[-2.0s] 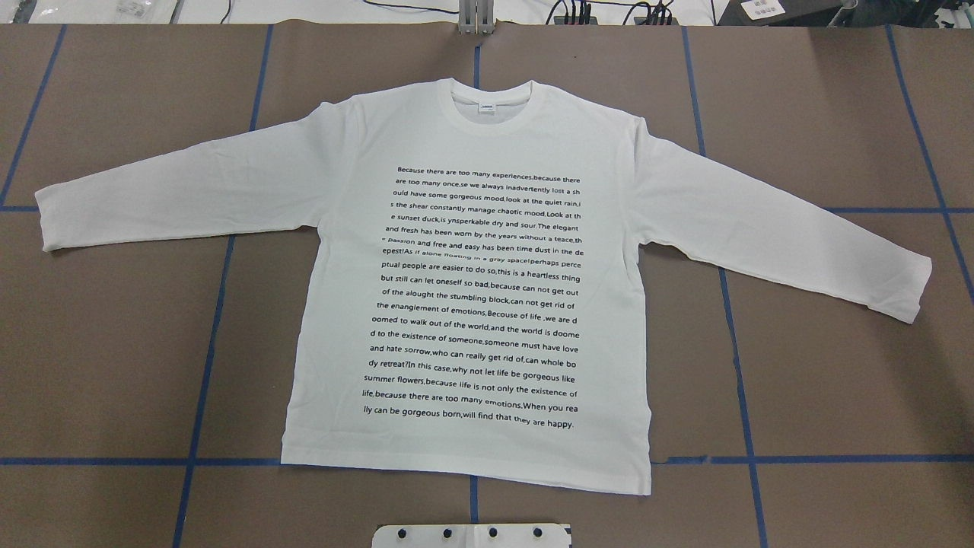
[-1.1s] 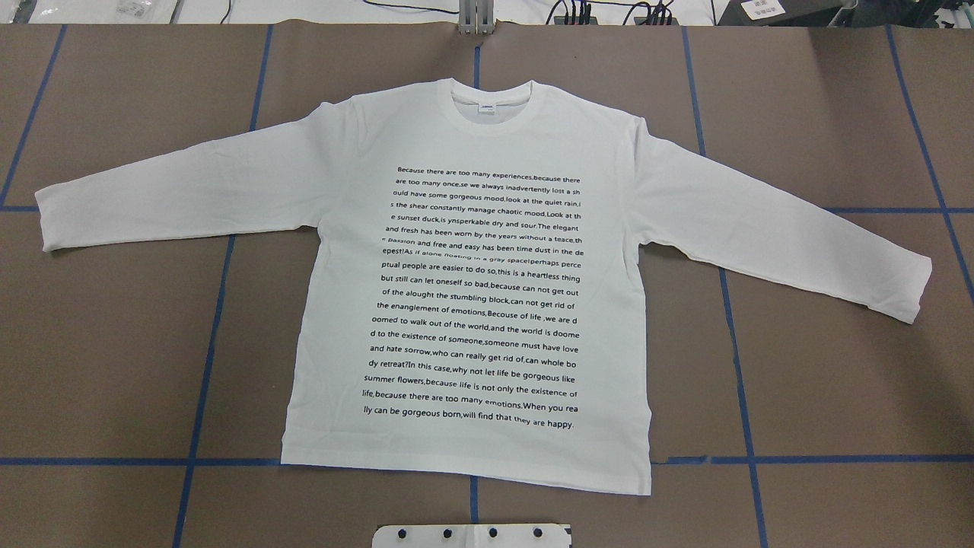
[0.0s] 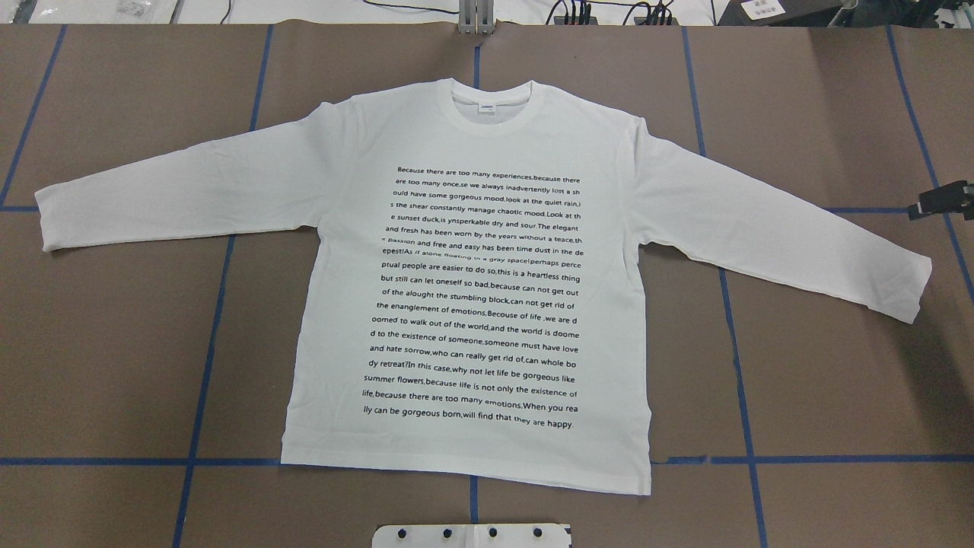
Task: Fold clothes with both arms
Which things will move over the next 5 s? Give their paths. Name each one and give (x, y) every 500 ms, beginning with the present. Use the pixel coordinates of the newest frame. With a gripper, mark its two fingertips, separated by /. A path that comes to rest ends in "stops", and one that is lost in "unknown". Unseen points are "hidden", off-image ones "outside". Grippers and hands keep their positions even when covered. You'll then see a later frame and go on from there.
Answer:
white long-sleeve shirt: (476, 272) (476, 272) (476, 272) (476, 272) (476, 272) (476, 272) (476, 271) (469, 272) (462, 274) (455, 276) (447, 276)
robot's right gripper: (911, 215)/(963, 215) (898, 240)/(947, 240) (895, 255)/(944, 254) (899, 263)/(941, 262) (904, 267)/(938, 267) (910, 261)/(915, 261) (900, 225)/(901, 225) (861, 134)/(863, 134) (717, 86)/(719, 86) (540, 71)/(542, 71) (436, 110)/(438, 110)

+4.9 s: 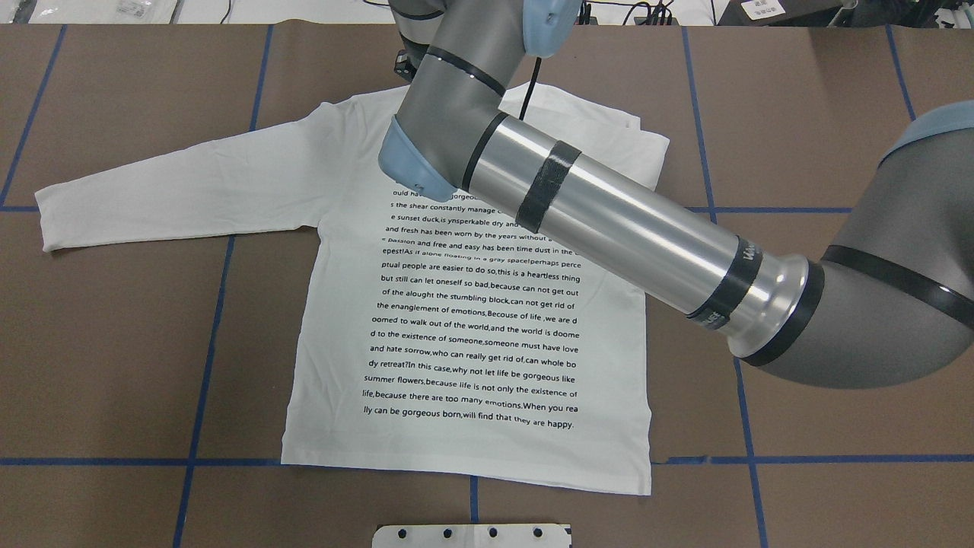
robot's left gripper: outside outside outside outside outside outside/(35, 174) (4, 186)/(51, 206) (24, 211)/(67, 232) (30, 229)/(71, 250) (41, 237)/(64, 249) (43, 242)/(61, 251)
robot's right gripper: (451, 105)/(453, 105) (391, 114)/(392, 114) (353, 103)/(370, 107) (350, 78)/(410, 89) (493, 37)/(553, 38) (646, 27)/(705, 19) (774, 47)/(828, 33) (791, 56)/(845, 42) stops

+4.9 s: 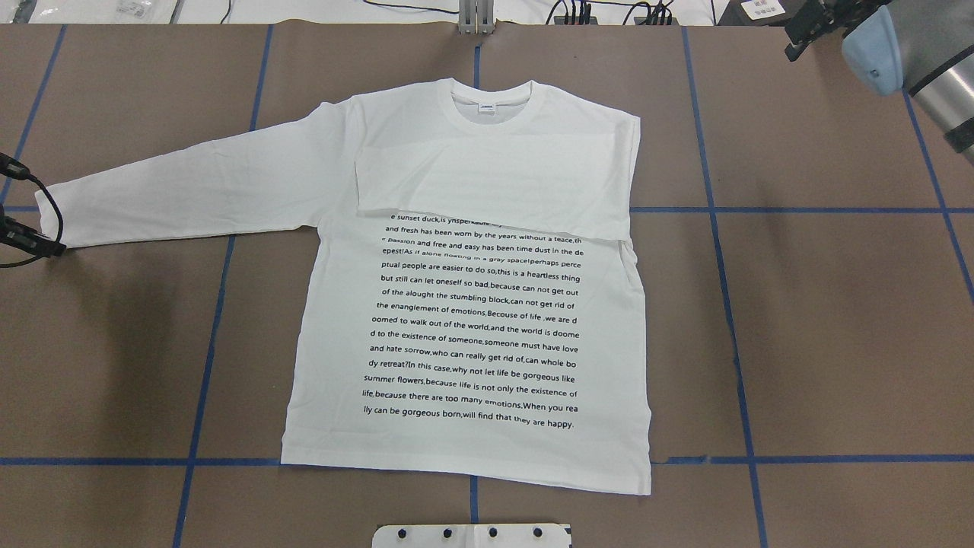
white long-sleeve shirt: (443, 276) (443, 276) (446, 277) (452, 278) (461, 280) (470, 283) (475, 287) stops
robot's left gripper: (43, 241)/(62, 251) (51, 247)/(52, 248) (65, 234)/(66, 234) (109, 147)/(109, 148) (194, 51)/(195, 52) (353, 32)/(354, 32) (502, 115)/(503, 115) (582, 207)/(583, 206) (571, 230)/(612, 228) (429, 176)/(484, 187) (278, 100)/(324, 125)
robot's right gripper: (790, 58)/(844, 43) (789, 58)/(843, 43) (789, 57)/(843, 42) (829, 52)/(884, 38) (888, 63)/(941, 48) (902, 61)/(955, 46) (905, 58)/(959, 44) (904, 58)/(958, 43) (877, 61)/(931, 48) (757, 90)/(814, 82) (616, 148)/(675, 145)

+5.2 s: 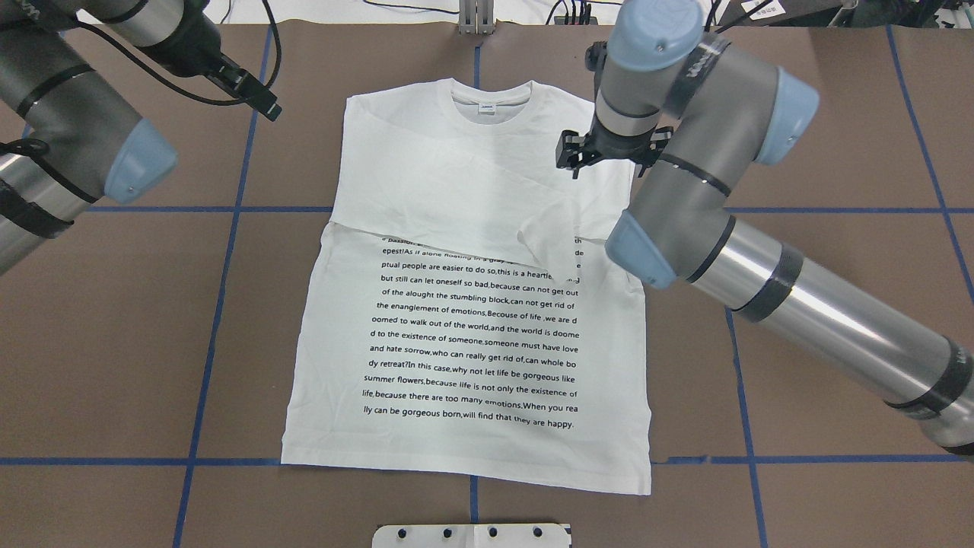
robot's left gripper: (237, 87)/(281, 116) (208, 84)/(249, 115) (206, 85)/(247, 116) (206, 85)/(248, 116) (206, 85)/(248, 116) (206, 84)/(247, 115) (207, 84)/(249, 115) (209, 82)/(250, 113) (209, 79)/(251, 111) (194, 110)/(241, 134) (201, 209)/(250, 226)
robot's right gripper: (577, 176)/(635, 174) (522, 221)/(568, 219) (511, 217)/(542, 215) (514, 224)/(538, 222) (519, 229)/(532, 228) (540, 217)/(541, 217) (602, 215)/(603, 214) (629, 215)/(630, 214) (616, 206)/(642, 200) (623, 233)/(682, 232) (654, 299)/(714, 311)

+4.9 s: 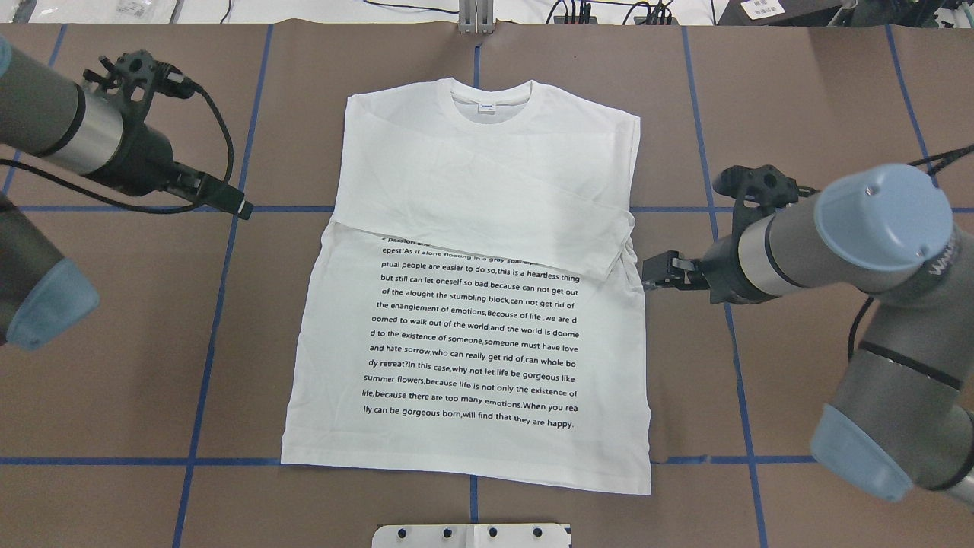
robot's left gripper: (199, 188)/(248, 206) (219, 304)/(265, 314) (258, 383)/(307, 387) (274, 424)/(322, 428) (277, 435)/(320, 439) (282, 448)/(315, 451) (300, 451)/(303, 451) (308, 452)/(310, 452) stops
robot's right gripper: (649, 284)/(710, 294) (670, 366)/(731, 383) (655, 408)/(715, 425) (657, 421)/(716, 437) (655, 427)/(715, 442) (653, 433)/(712, 446) (651, 438)/(711, 451) (643, 459)/(700, 477) (643, 473)/(684, 495) (624, 475)/(660, 498) (628, 476)/(659, 495)

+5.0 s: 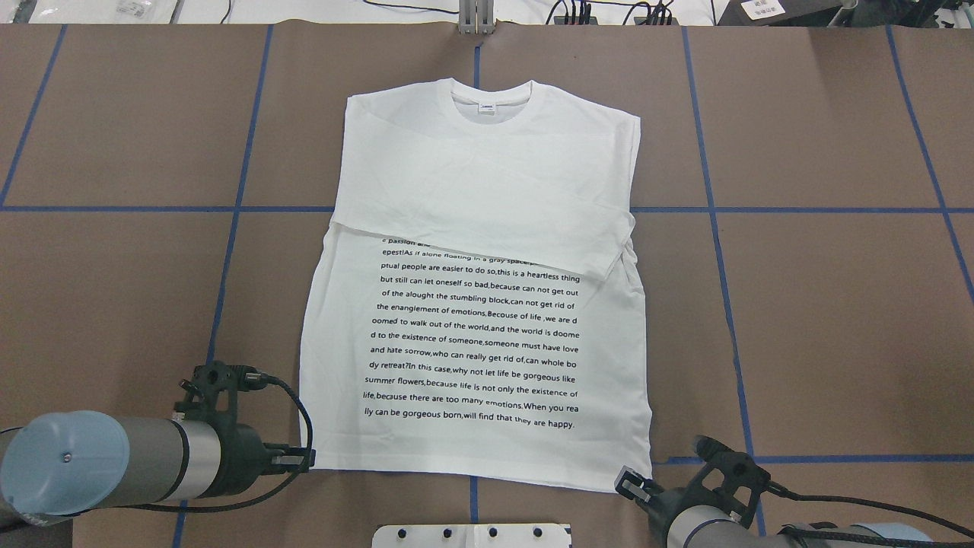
white long-sleeve shirt: (478, 289) (478, 289) (478, 289) (478, 289) (479, 293) (477, 327) (480, 291) (473, 235) (480, 214) (476, 202) (475, 201)
robot's left gripper: (312, 456)/(313, 456) (311, 455)/(312, 456) (311, 455)/(312, 456) (310, 455)/(312, 456) (310, 457)/(312, 457) (274, 483)/(276, 483) (274, 375)/(276, 375) (268, 195)/(270, 195) (282, 138)/(284, 139) (302, 124)/(304, 125) (320, 125)/(322, 125)
robot's right gripper: (629, 476)/(658, 495) (634, 478)/(659, 493) (633, 483)/(656, 496) (635, 486)/(650, 494) (652, 479)/(653, 479) (706, 479)/(706, 479) (721, 390)/(722, 391) (686, 239)/(686, 239) (686, 120)/(686, 120) (648, 75)/(648, 75) (626, 90)/(626, 90)

